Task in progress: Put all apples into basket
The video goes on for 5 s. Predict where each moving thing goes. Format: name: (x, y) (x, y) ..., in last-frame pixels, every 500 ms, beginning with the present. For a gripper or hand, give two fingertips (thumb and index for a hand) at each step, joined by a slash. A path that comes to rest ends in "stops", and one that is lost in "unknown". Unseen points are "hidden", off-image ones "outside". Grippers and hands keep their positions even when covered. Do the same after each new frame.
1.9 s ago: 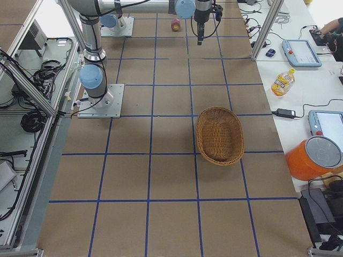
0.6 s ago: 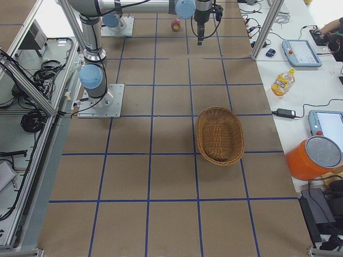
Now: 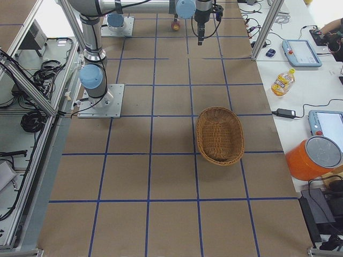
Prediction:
red-yellow apple: (175, 25) (175, 25) (176, 29) (177, 34) (179, 43) (180, 53) (181, 61) stops
robot's left gripper: (176, 15)/(175, 21) (178, 22)/(178, 28) (178, 23)/(179, 27) (181, 32)/(181, 37) (180, 49)/(181, 54) (183, 55)/(183, 61) (187, 39)/(188, 45) (190, 13)/(188, 20) outside/(183, 2) outside/(176, 3) (177, 5)/(172, 9)
robot's right gripper: (199, 34)/(200, 45) (199, 34)/(200, 45) (199, 35)/(200, 45) (199, 35)/(200, 45) (199, 35)/(199, 45) (199, 35)/(199, 45) (199, 35)/(199, 45) (199, 36)/(199, 47) (199, 42)/(199, 52) (196, 46)/(197, 55) (188, 51)/(191, 60)

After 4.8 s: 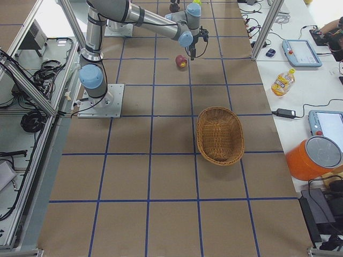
red-yellow apple: (181, 61) (181, 61) (183, 61) (185, 60) (201, 72) (208, 89) (213, 106) (217, 124) (223, 125) stops
dark red apple: (174, 8) (174, 8) (177, 9) (181, 10) (186, 22) (187, 36) (188, 49) (189, 63) stops
robot's left gripper: (178, 4)/(173, 7) (176, 7)/(172, 10) (179, 4)/(175, 8) (184, 9)/(181, 12) (187, 22)/(186, 25) (193, 41)/(193, 46) (191, 58)/(191, 63) (187, 57)/(187, 63) (190, 24)/(189, 32) outside/(190, 3) outside/(192, 0)
robot's right gripper: (190, 51)/(192, 60) (184, 52)/(188, 61) (179, 57)/(182, 65) (184, 58)/(186, 64) (202, 69)/(202, 76) (215, 97)/(216, 106) (222, 124)/(224, 134) (224, 123)/(227, 138) (220, 91)/(224, 104) (209, 59)/(212, 70) (197, 51)/(199, 60)

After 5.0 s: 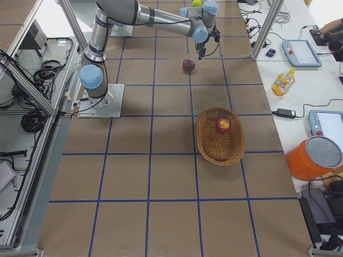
dark red apple: (189, 65) (189, 65) (189, 64) (198, 67) (215, 85) (227, 111) (226, 124) (226, 137) stops
green apple: (196, 5) (196, 5) (197, 5) (200, 5) (200, 13) (193, 30) (183, 44) (174, 58) (173, 60) stops
robot's left gripper: outside/(192, 0) outside/(194, 1) (198, 2)/(193, 6) (201, 0)/(197, 4) (201, 12)/(199, 16) (191, 31)/(192, 37) (177, 49)/(179, 57) (178, 49)/(179, 57) (194, 19)/(193, 27) outside/(189, 2) outside
robot's right gripper: (198, 50)/(199, 59) (191, 60)/(193, 68) (189, 62)/(191, 70) (198, 61)/(200, 69) (218, 81)/(221, 90) (227, 118)/(230, 129) (225, 127)/(227, 141) (220, 113)/(223, 128) (208, 77)/(211, 90) (188, 55)/(187, 64) (180, 54)/(178, 63)

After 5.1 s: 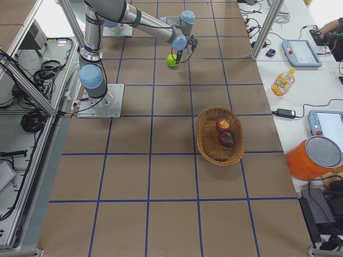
green apple: (173, 60) (173, 60) (173, 60) (179, 65) (191, 73) (203, 82) (223, 123) (218, 141) (214, 148) stops
human hand: (319, 34)/(316, 33) (319, 34)/(316, 33) (319, 34)/(316, 33) (321, 33)/(318, 31) (325, 30)/(321, 28) (330, 28)/(325, 26) stops
robot's right gripper: (179, 54)/(177, 63) (177, 57)/(175, 66) (175, 59)/(173, 68) (179, 58)/(178, 66) (187, 59)/(187, 68) (204, 78)/(206, 88) (224, 119)/(230, 131) (220, 137)/(227, 151) (221, 127)/(229, 142) (222, 87)/(229, 101) (209, 44)/(212, 55)

